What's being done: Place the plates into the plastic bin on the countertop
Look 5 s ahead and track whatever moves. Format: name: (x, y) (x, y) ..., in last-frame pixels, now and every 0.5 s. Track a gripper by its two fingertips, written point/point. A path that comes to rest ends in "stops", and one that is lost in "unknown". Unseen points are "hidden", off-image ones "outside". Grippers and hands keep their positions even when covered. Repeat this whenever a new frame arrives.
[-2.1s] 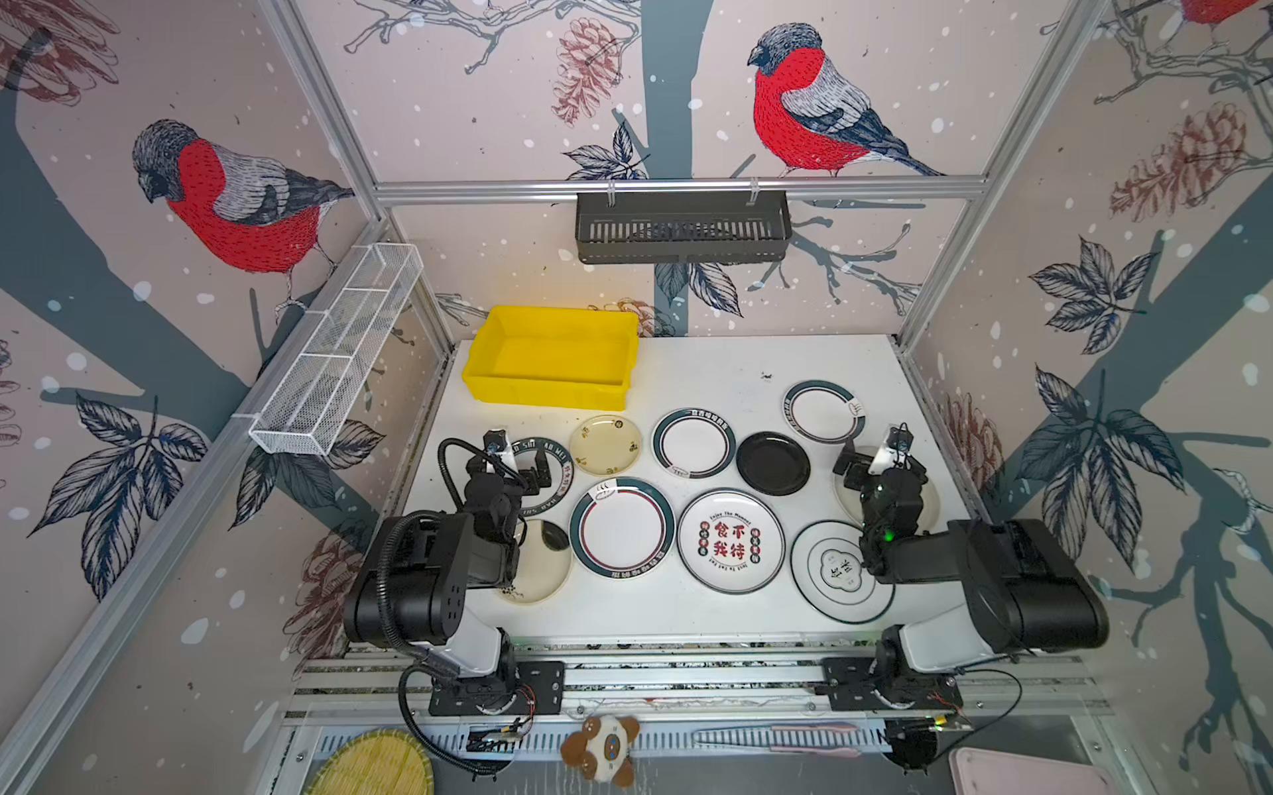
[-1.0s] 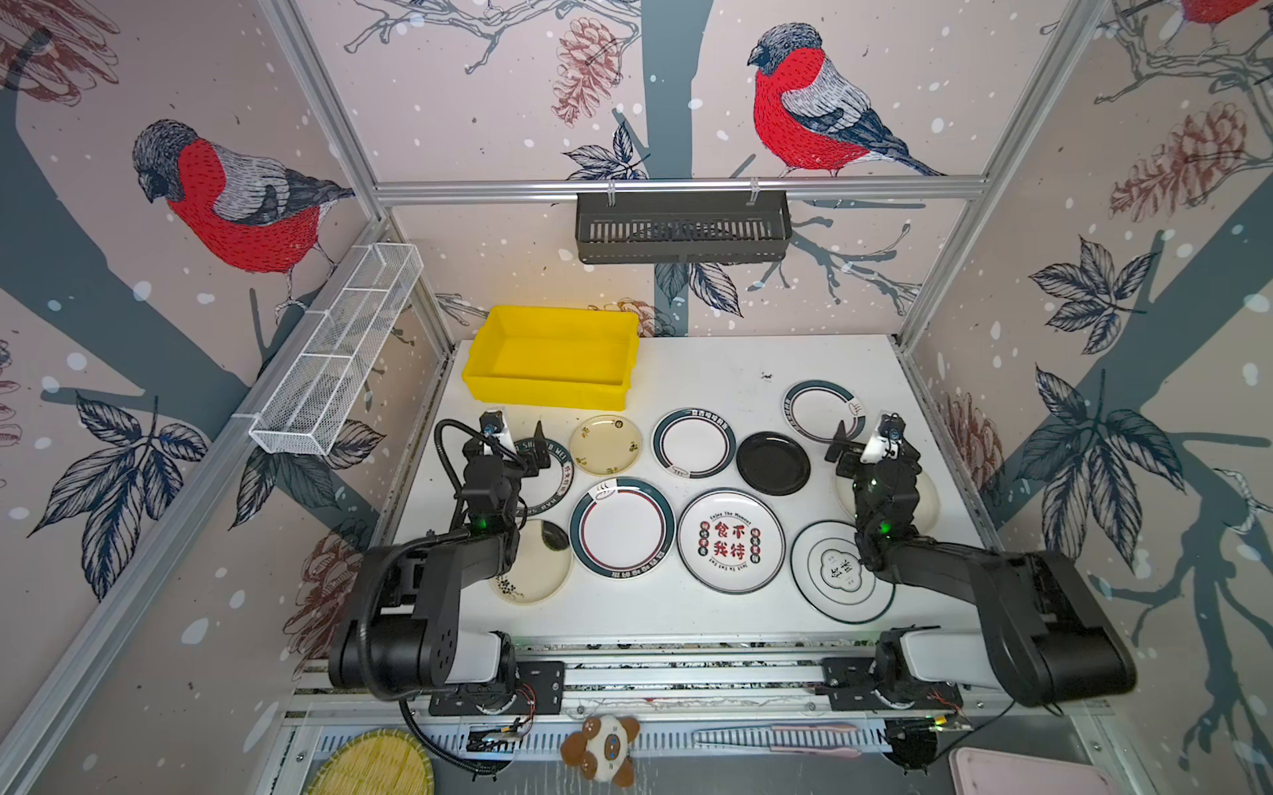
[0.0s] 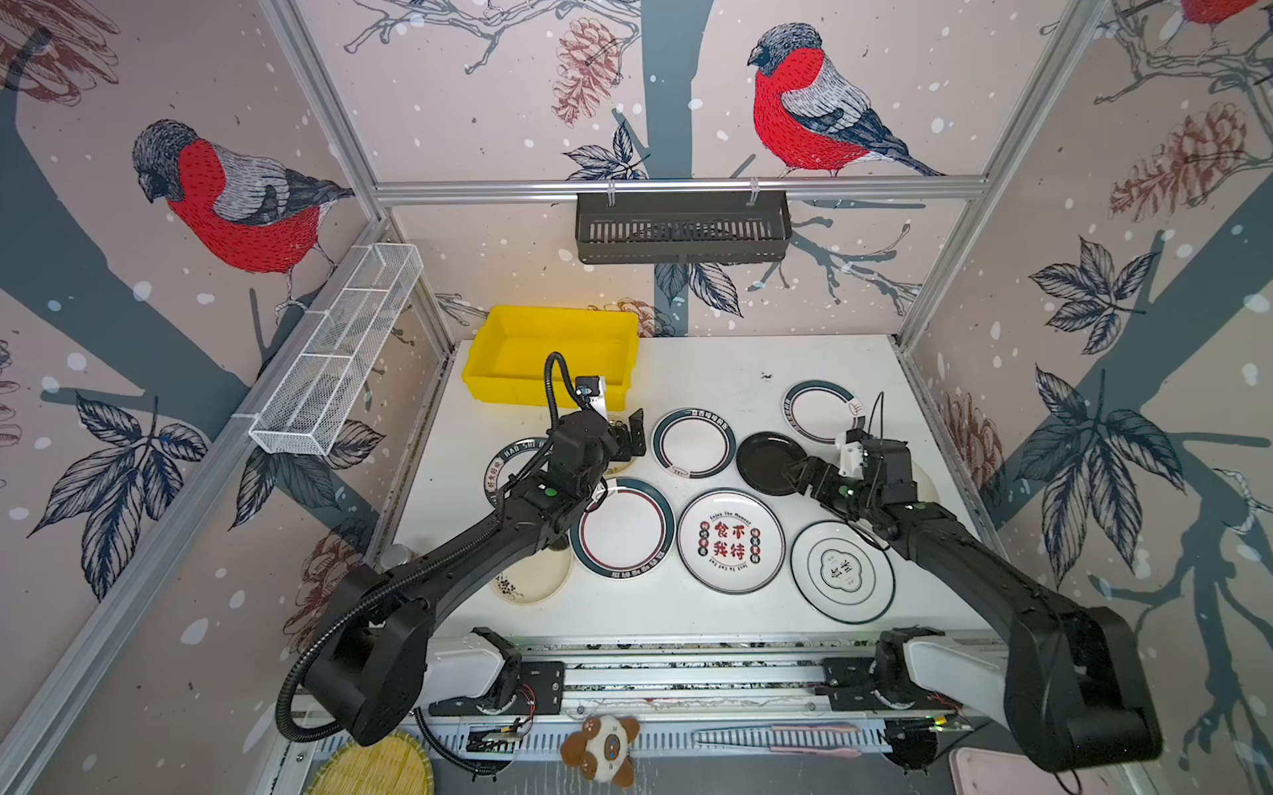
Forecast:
small black plate: (772, 463) (772, 463) (772, 463) (771, 462) (770, 461) (770, 456) (768, 445) (764, 428) (753, 427) stops
robot's left gripper: (591, 411)/(640, 411) (605, 412)/(652, 415) (600, 414)/(648, 416) (599, 417)/(646, 419) (595, 420)/(643, 422) (596, 424)/(644, 427) (602, 429)/(648, 432) (646, 421)/(681, 423) (695, 427)/(714, 429) (708, 427)/(719, 427) (716, 424)/(717, 424)
robot's right gripper: (785, 467)/(810, 485) (785, 477)/(803, 493) (797, 477)/(809, 491) (793, 478)/(800, 487) (796, 474)/(800, 479) (796, 472)/(797, 473) (799, 458)/(800, 459) (796, 442)/(796, 443) (782, 439)/(782, 440) (776, 438)/(776, 439) (769, 437)/(774, 440)

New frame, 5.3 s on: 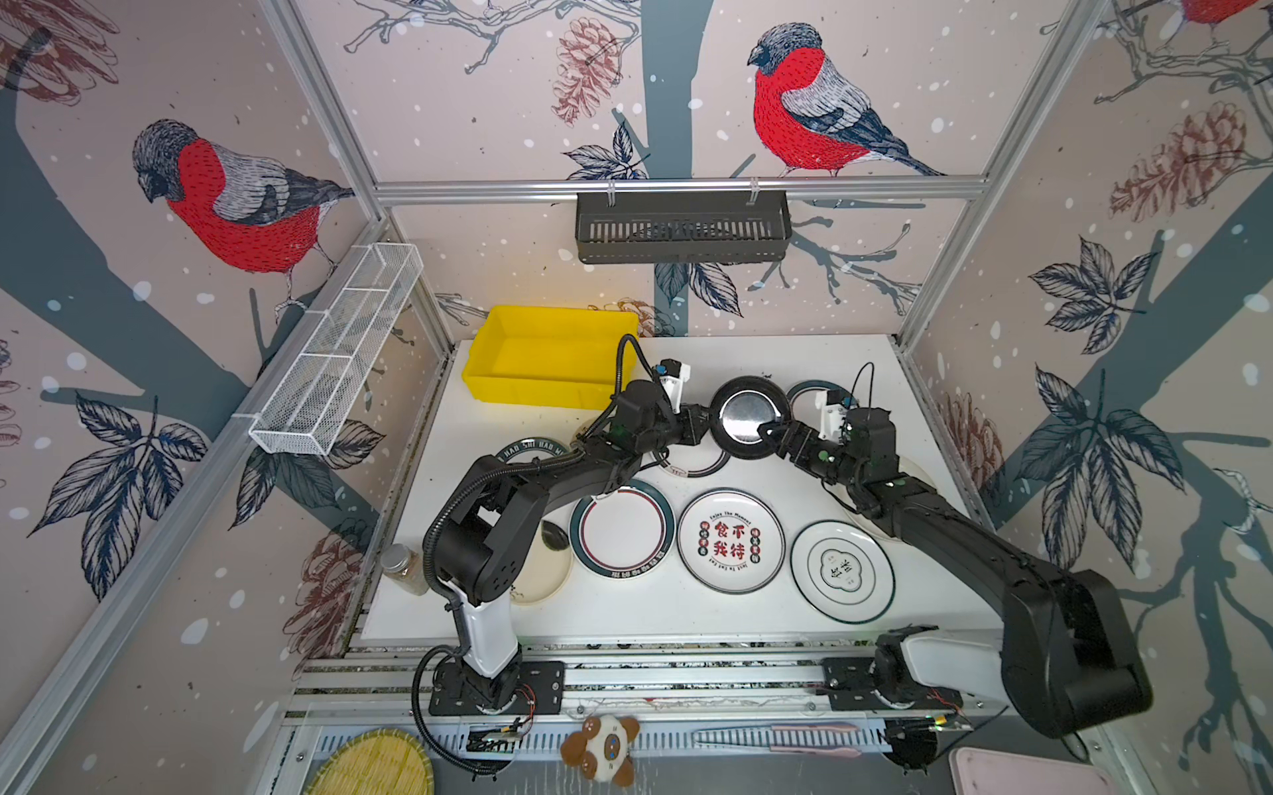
small black plate: (750, 417) (675, 369) (610, 346) (585, 350) (582, 361) stops
robot's left gripper: (716, 412)/(718, 412) (660, 378)/(663, 378) (571, 339)/(573, 338) (565, 354)/(567, 353) (560, 359)/(579, 352) (553, 358)/(582, 349) (573, 378)/(607, 371) (580, 401)/(616, 395) (576, 413)/(615, 406) stops
robot's right gripper: (763, 429)/(782, 441) (768, 427)/(789, 438) (774, 426)/(798, 436) (776, 431)/(802, 443) (772, 444)/(798, 456) (762, 450)/(788, 461) (742, 448)/(765, 458) (732, 451)/(748, 458) (726, 455)/(738, 461) (723, 452)/(730, 456) (724, 452)/(726, 453)

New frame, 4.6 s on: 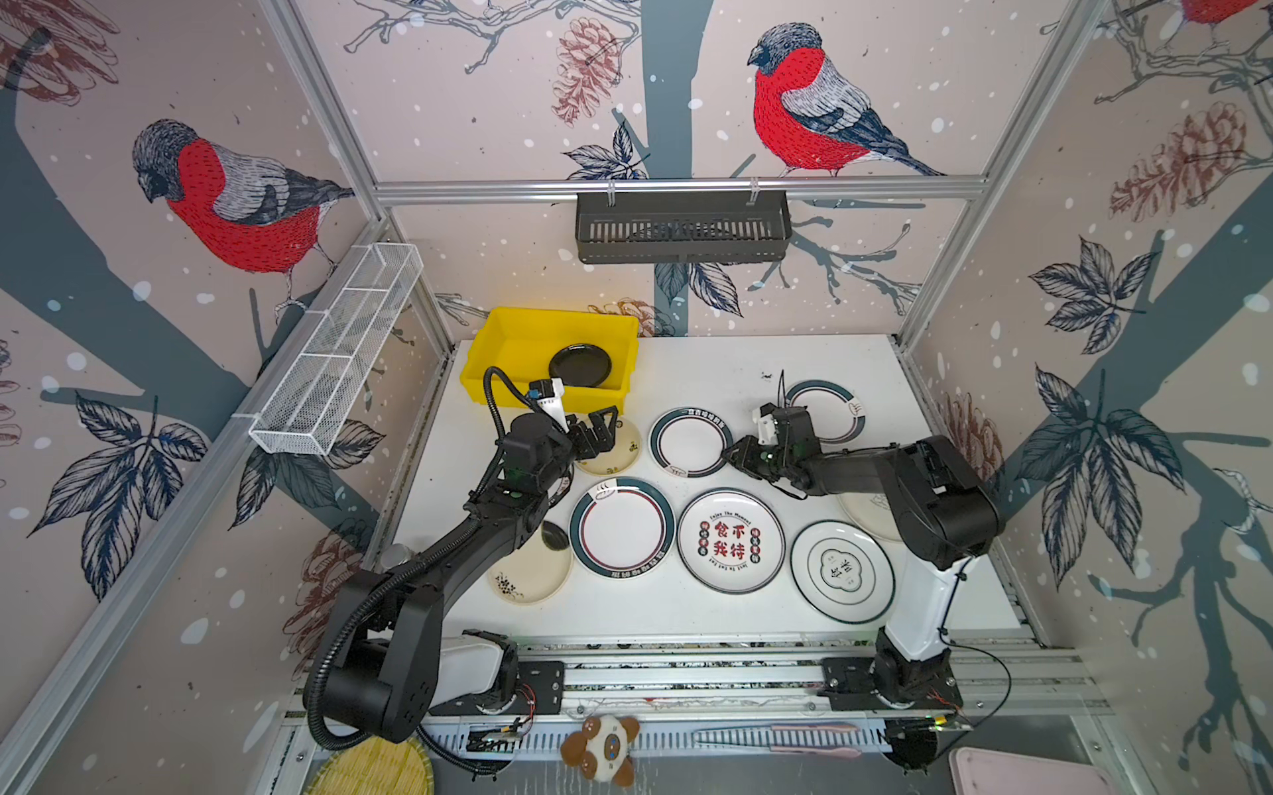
white plate with lettered green rim: (694, 443) (688, 445) (699, 440) (708, 427) (712, 416) (719, 417) (706, 400) (652, 379) (593, 357) (570, 346) (569, 349)
robot's left gripper: (576, 416)/(615, 409) (576, 422)/(615, 414) (581, 422)/(619, 415) (617, 426)/(654, 421) (665, 421)/(685, 420) (686, 412)/(688, 412) (679, 400)/(681, 400) (593, 354)/(595, 353) (550, 354)/(552, 353) stops
robot's right gripper: (723, 451)/(729, 455) (724, 450)/(725, 451) (736, 441)/(737, 442) (747, 430)/(748, 431) (752, 422)/(753, 422) (756, 429)/(759, 432) (754, 417)/(774, 426) (768, 422)/(794, 430) (772, 422)/(797, 432) (779, 421)/(803, 432) (786, 417)/(810, 431)

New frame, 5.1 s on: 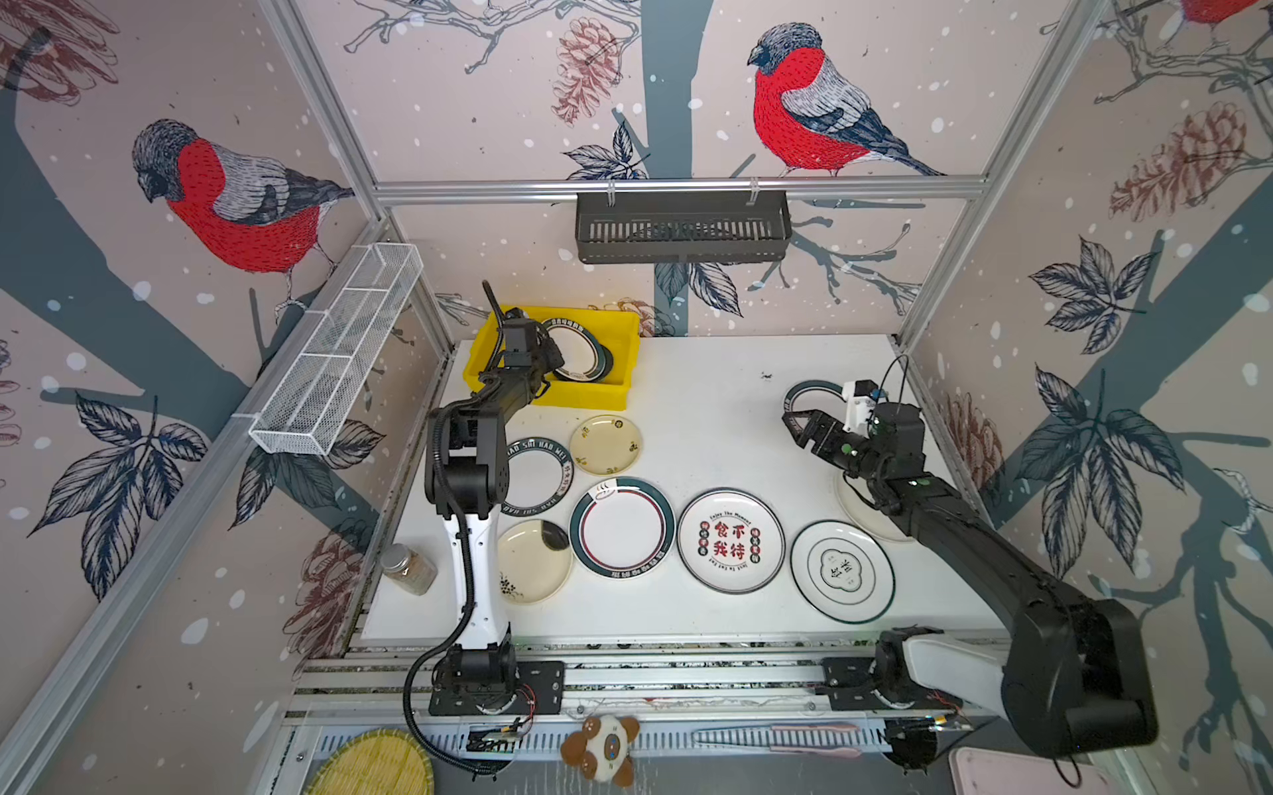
robot's left gripper: (545, 351)/(553, 347) (544, 361)/(575, 352) (550, 353)/(588, 346) (557, 355)/(595, 349) (563, 367)/(602, 360) (577, 376)/(618, 372) (583, 388)/(626, 387) (574, 394)/(618, 391) (580, 390)/(622, 389) stops
robot's right gripper: (786, 416)/(809, 430) (786, 416)/(809, 430) (785, 421)/(809, 435) (786, 425)/(811, 438) (825, 432)/(852, 453) (873, 438)/(891, 463) (887, 418)/(905, 441) (868, 402)/(885, 420) (862, 411)/(879, 424) (857, 415)/(868, 424) (853, 413)/(859, 418)

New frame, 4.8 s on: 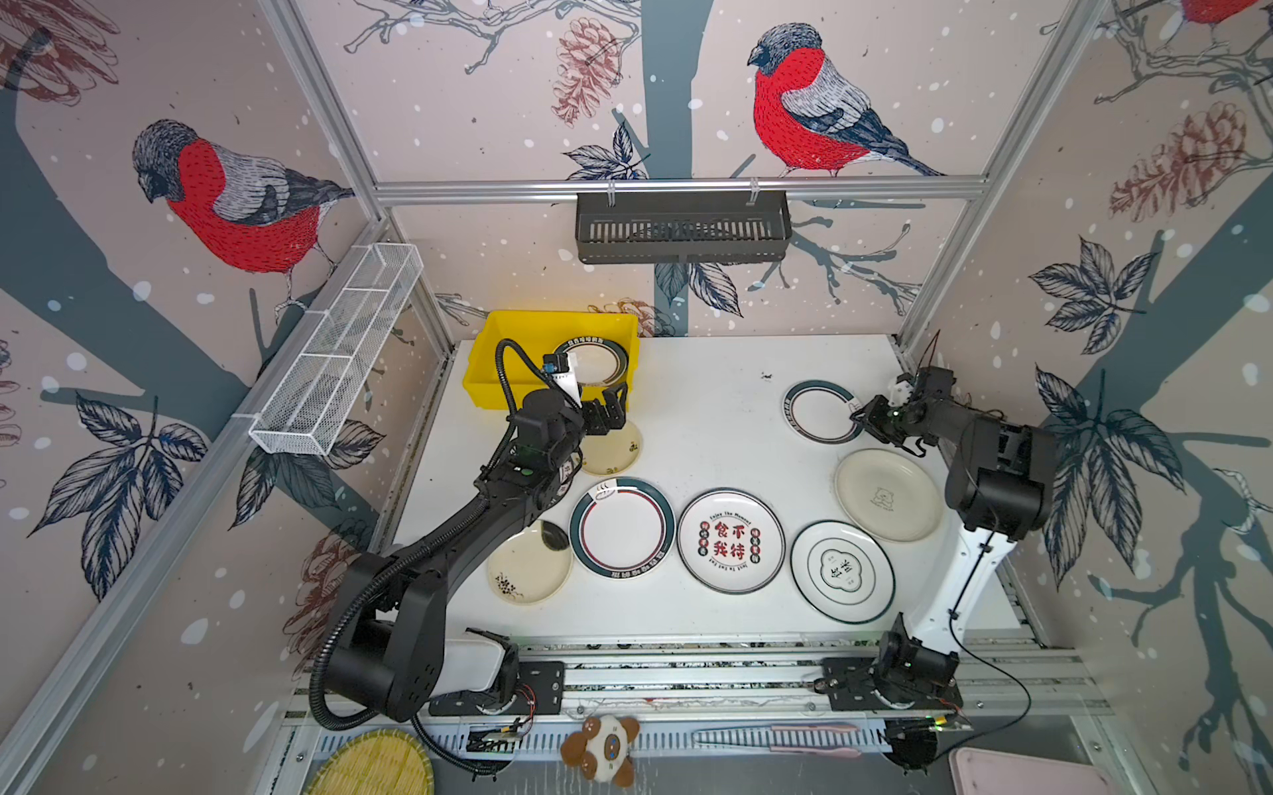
small white plate with green and red rim: (824, 411) (816, 408) (803, 407) (775, 406) (738, 417) (711, 424) (700, 423) (694, 421) (661, 387) (628, 353) (594, 338)
robot's left gripper: (582, 386)/(625, 385) (582, 385)/(625, 383) (590, 390)/(631, 388) (626, 407)/(663, 410) (649, 438)/(686, 447) (657, 447)/(688, 454) (659, 445)/(676, 448) (657, 438)/(659, 438) (663, 432)/(665, 432) (620, 380)/(621, 380) (553, 343)/(555, 342)
robot's right gripper: (855, 413)/(863, 420) (853, 413)/(857, 417) (851, 409)/(852, 411) (818, 403)/(819, 404) (780, 411)/(781, 412) (751, 415)/(752, 416) (741, 415)/(742, 415) (735, 423)/(737, 423) (729, 420)/(749, 425) (754, 423)/(783, 428) (781, 439)/(815, 446)

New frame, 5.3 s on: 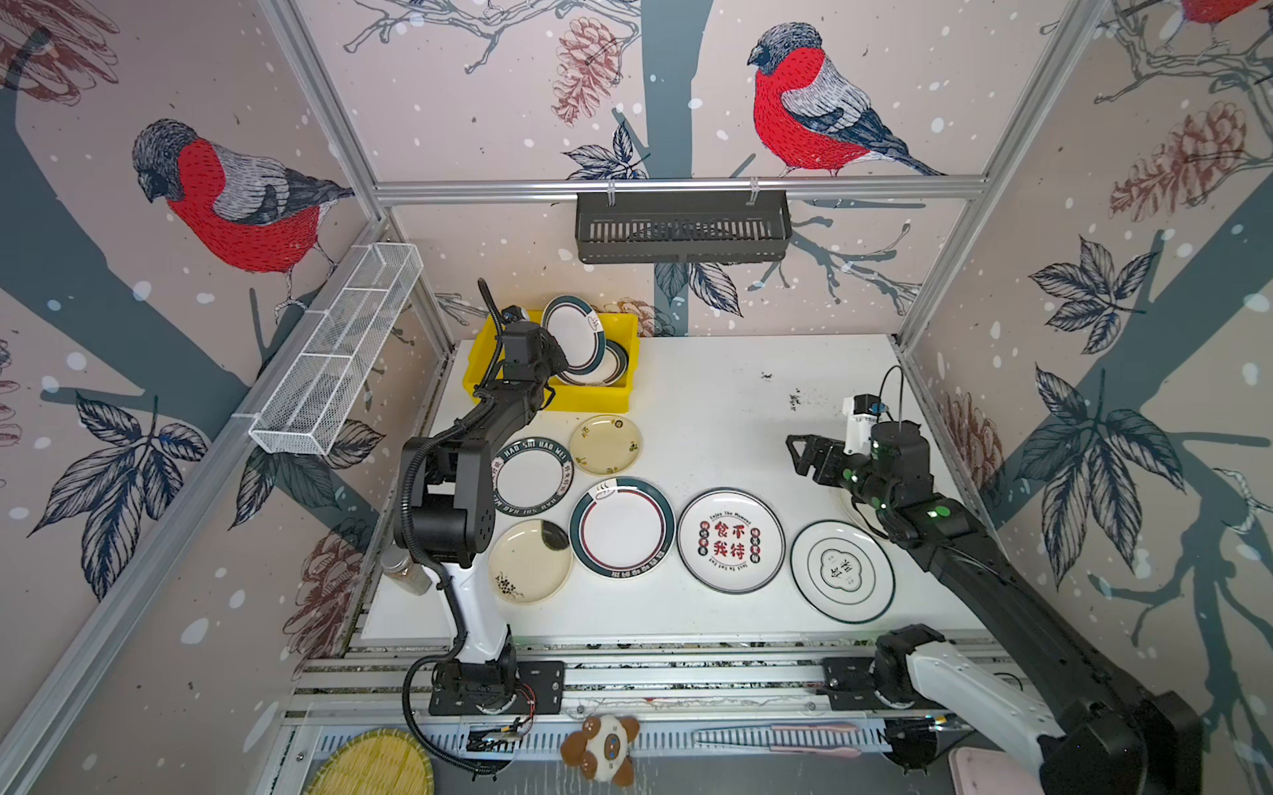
small white plate with green and red rim: (573, 336) (581, 344) (591, 358) stops
robot's left gripper: (547, 347)/(549, 346) (555, 352)/(557, 351) (557, 356)/(572, 351) (552, 354)/(590, 343) (558, 360)/(600, 351) (593, 398)/(636, 396) (608, 410)/(651, 413) stops
robot's right gripper: (789, 439)/(824, 447) (802, 445)/(839, 455) (820, 441)/(860, 454) (821, 448)/(861, 462) (831, 458)/(872, 478) (895, 476)/(930, 513) (911, 493)/(943, 531) (907, 503)/(936, 537) (907, 510)/(928, 535) (904, 514)/(919, 533) (900, 515)/(910, 528)

